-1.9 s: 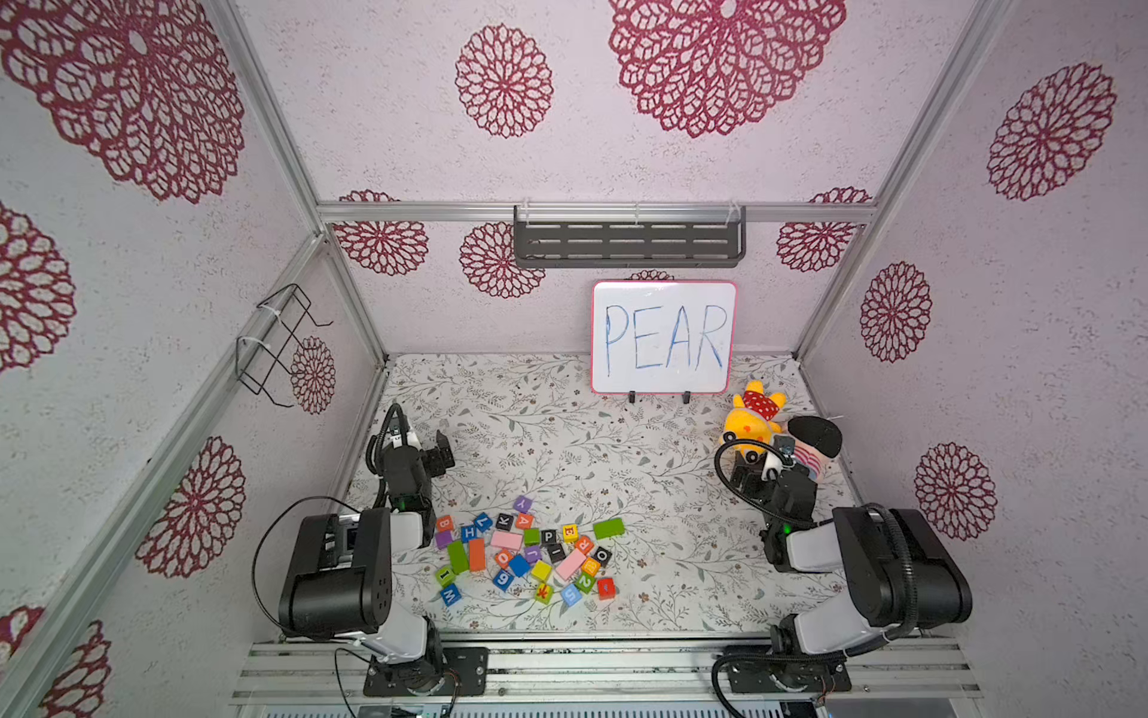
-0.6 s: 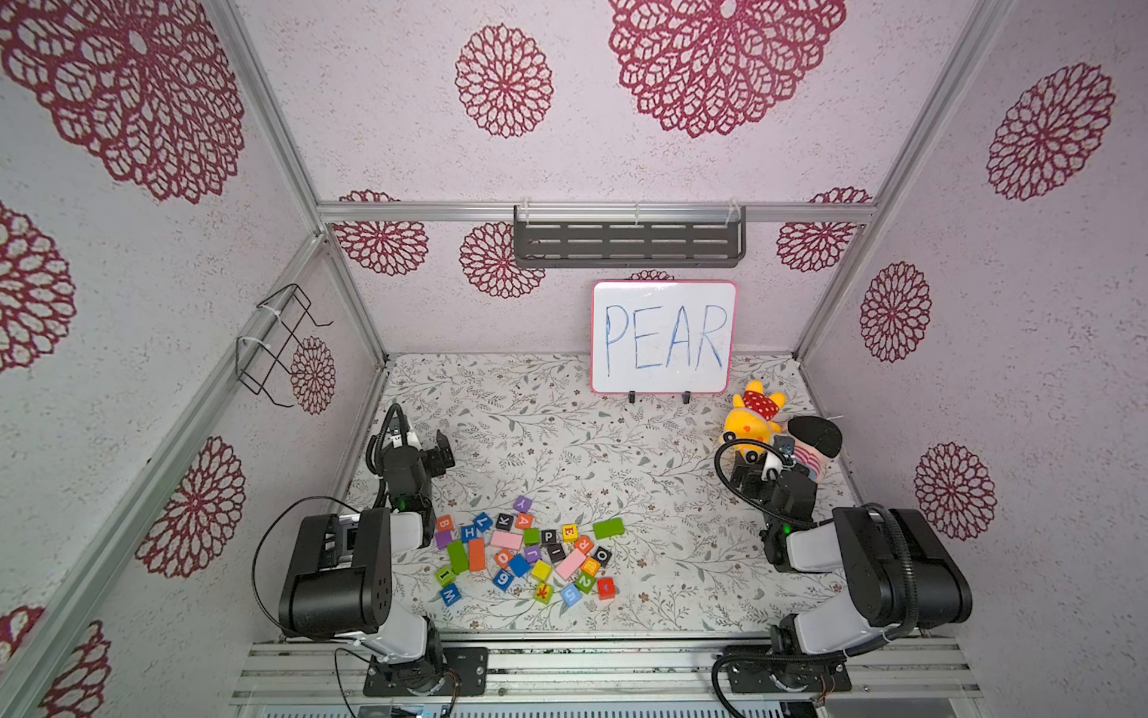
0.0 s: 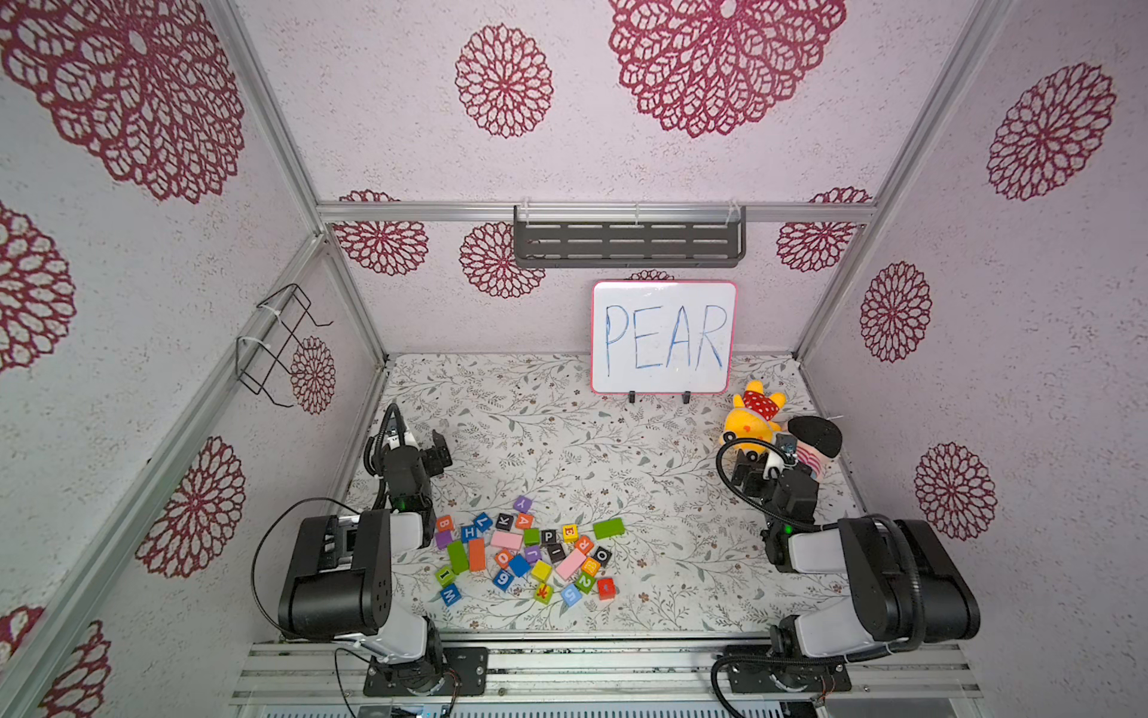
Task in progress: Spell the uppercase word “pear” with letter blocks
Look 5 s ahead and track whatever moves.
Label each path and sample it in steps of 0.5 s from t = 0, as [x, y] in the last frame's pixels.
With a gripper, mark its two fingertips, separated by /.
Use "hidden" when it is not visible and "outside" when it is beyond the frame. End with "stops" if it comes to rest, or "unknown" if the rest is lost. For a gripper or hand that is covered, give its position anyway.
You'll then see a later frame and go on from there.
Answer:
robot's left gripper: [388, 446]/[433, 433] [386, 421]/[432, 402] [432, 470]/[476, 452] [467, 499]/[511, 480] [478, 528]/[521, 506] [476, 550]/[515, 522] [467, 540]/[504, 509] [468, 541]/[505, 510] [469, 538]/[506, 507] [486, 535]/[525, 509] [486, 544]/[525, 517]
robot's right gripper: [738, 452]/[783, 458] [720, 430]/[767, 436] [612, 453]/[654, 448] [572, 496]/[604, 488] [557, 532]/[577, 520] [541, 539]/[557, 527] [543, 543]/[559, 531] [544, 544]/[558, 532] [550, 537]/[563, 526] [557, 527]/[570, 517] [555, 522]/[569, 516]

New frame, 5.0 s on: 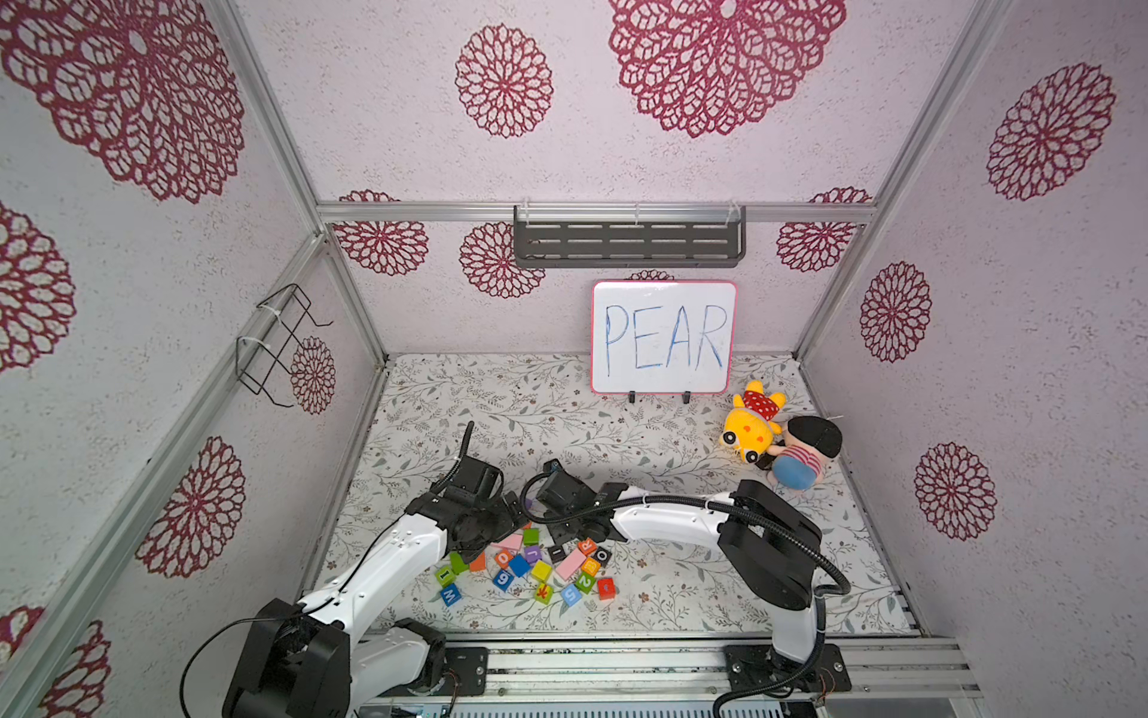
robot's left gripper: [486, 544]/[525, 517] [479, 548]/[517, 520] [479, 547]/[516, 518] [478, 547]/[515, 518] [476, 547]/[513, 518] [474, 550]/[511, 521] [473, 551]/[510, 521] [472, 556]/[509, 525] [474, 544]/[512, 514] [497, 483]/[534, 459] [506, 474]/[542, 451]
robot's right gripper: [555, 522]/[569, 516] [554, 526]/[568, 521] [550, 523]/[567, 518] [539, 515]/[560, 509] [551, 515]/[573, 507] [550, 519]/[571, 511] [548, 529]/[567, 521] [552, 535]/[567, 529] [552, 531]/[565, 524] [585, 451]/[595, 445] [599, 453]/[607, 445]

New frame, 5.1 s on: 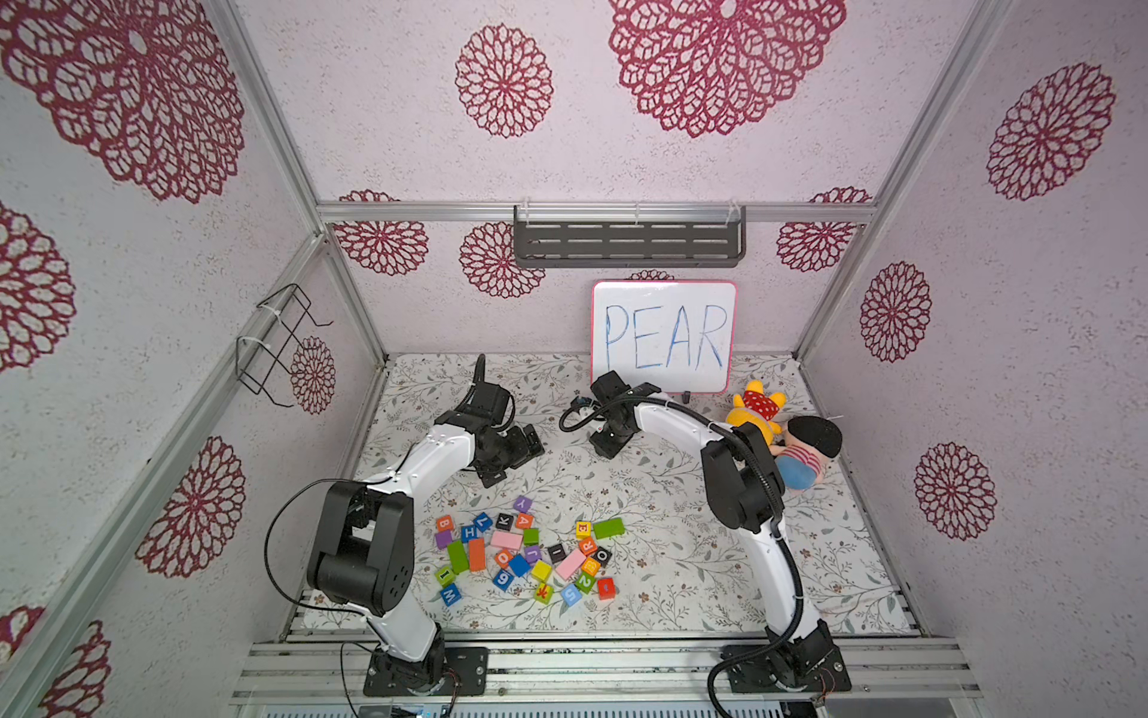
robot's right gripper: [599, 452]/[607, 444] [600, 440]/[612, 427] [605, 445]/[620, 427] [614, 440]/[630, 424] [621, 437]/[638, 422] [614, 432]/[632, 428] [605, 423]/[624, 423] [605, 421]/[622, 421] [607, 428]/[619, 428] stops

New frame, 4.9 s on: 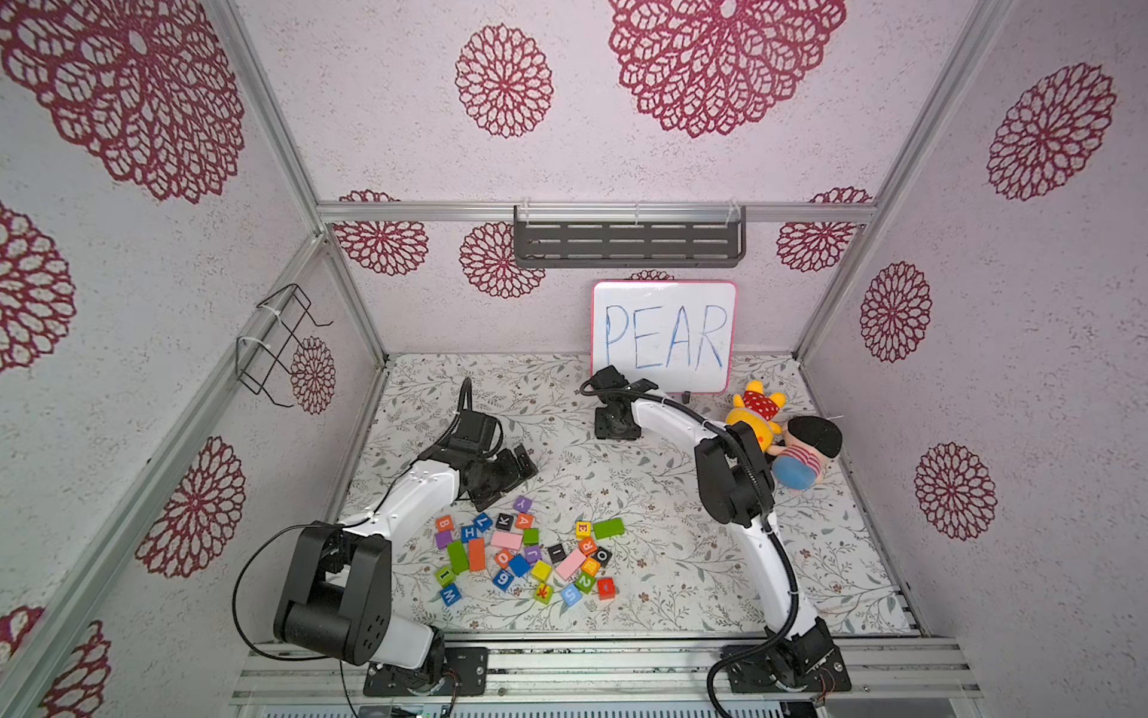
yellow E letter block: [583, 530] [583, 530] [583, 530] [583, 530] hidden hidden hidden hidden hidden hidden [608, 494]
robot's left gripper: [501, 494]/[537, 471] [507, 518]/[547, 496] [498, 542]/[537, 515] [508, 558]/[545, 531] [514, 553]/[549, 527] [513, 553]/[549, 528] [513, 551]/[549, 527] [515, 550]/[551, 527] [519, 543]/[556, 520] [526, 536]/[562, 515] [532, 521]/[569, 500]
robot's right gripper: [603, 432]/[621, 433] [599, 452]/[621, 447] [576, 512]/[595, 501] [569, 526]/[591, 523] [573, 533]/[594, 530] [572, 531]/[591, 528] [572, 524]/[584, 522] [576, 514]/[587, 507] [592, 498]/[605, 488] [601, 500]/[618, 488] [614, 499]/[635, 489]

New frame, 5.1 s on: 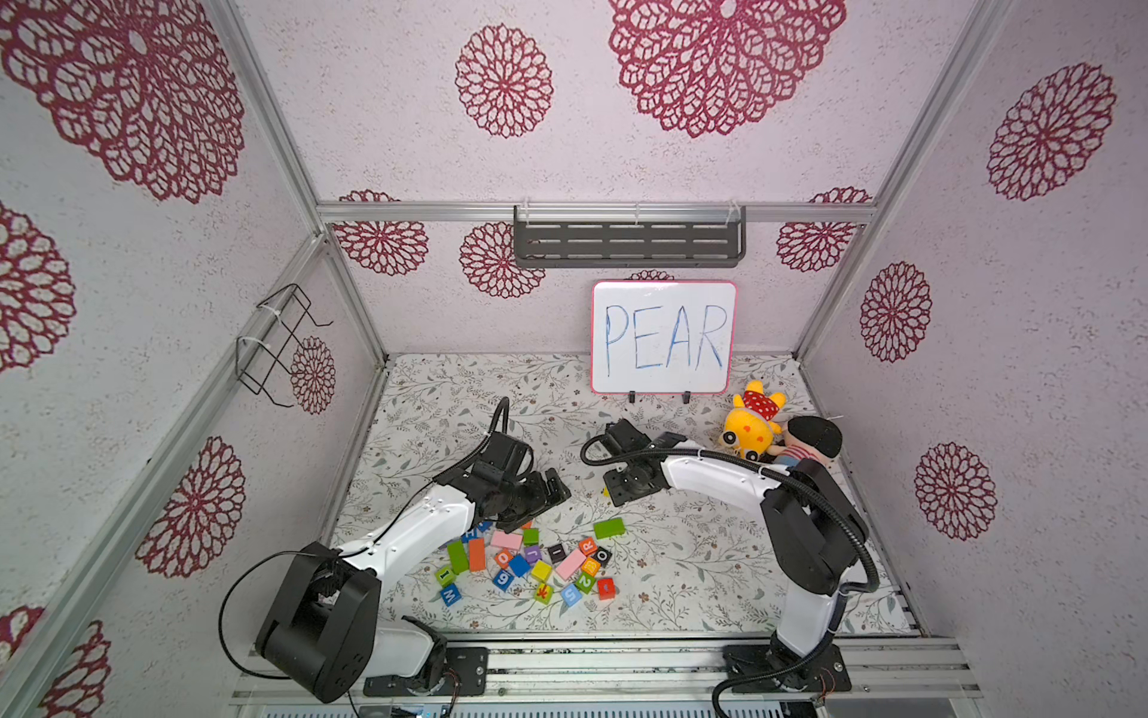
yellow E letter block: [608, 494] hidden hidden hidden [610, 494] [610, 494] [628, 467] [649, 431] [639, 426] [632, 427] [630, 429]
robot's left gripper: [533, 516]/[570, 495] [535, 510]/[572, 490] [533, 501]/[570, 483] [535, 501]/[571, 482] [538, 498]/[573, 479] [538, 500]/[573, 481] [559, 466]/[593, 446] [572, 430]/[604, 409] [565, 424]/[595, 402] stops
robot's right gripper: [612, 495]/[634, 488] [596, 489]/[621, 493] [600, 488]/[624, 492] [604, 490]/[628, 495] [602, 481]/[623, 486] [607, 483]/[620, 486] [627, 465]/[640, 468] [640, 416]/[652, 419] [630, 419]/[641, 421] stops

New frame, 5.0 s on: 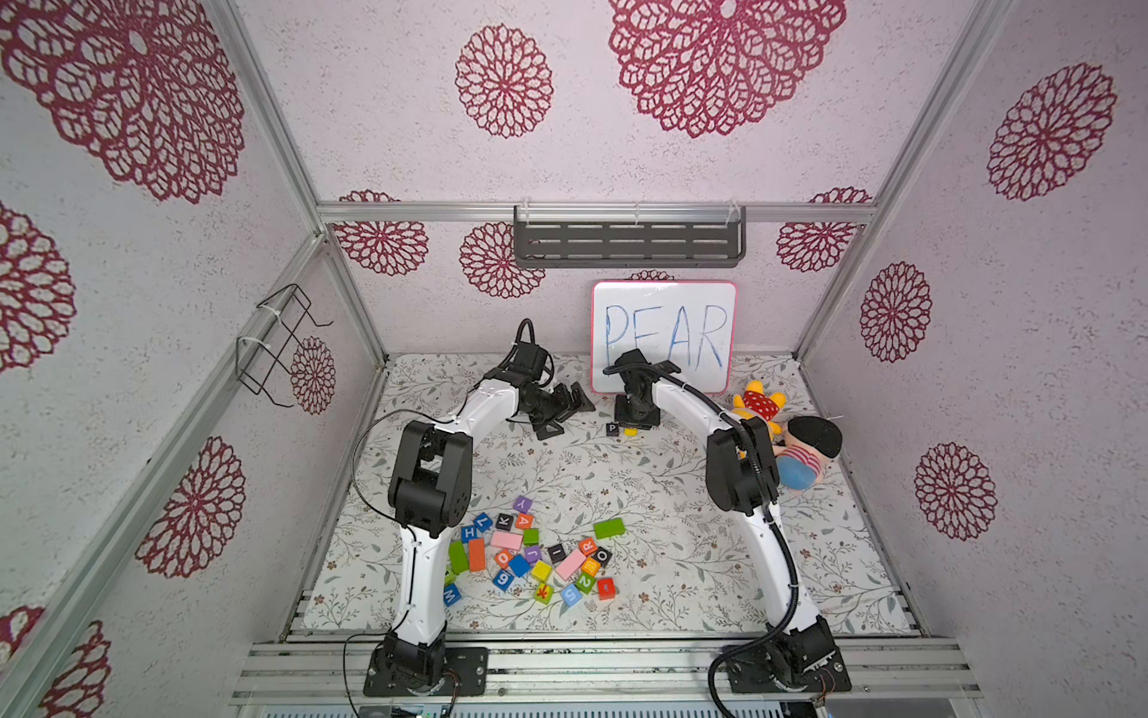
orange A letter block: [524, 521] [524, 521] [524, 521] [524, 521] [524, 521] [524, 521] [525, 521] [527, 520] [542, 506] [557, 493] [561, 486]
robot's left gripper: [564, 430]/[594, 408] [564, 431]/[594, 409] [564, 432]/[594, 411] [563, 433]/[592, 412] [551, 458]/[585, 435] [531, 502]/[569, 479] [512, 521]/[549, 507] [518, 524]/[541, 517] [528, 518]/[545, 514] [551, 489]/[564, 486] [558, 489]/[579, 482]
robot's right gripper: [623, 424]/[635, 426] [622, 424]/[635, 426] [622, 424]/[636, 426] [618, 412]/[634, 415] [604, 436]/[622, 435] [589, 494]/[614, 485] [580, 497]/[617, 483] [581, 497]/[618, 483] [588, 503]/[625, 488] [606, 500]/[645, 488] [618, 495]/[656, 486]

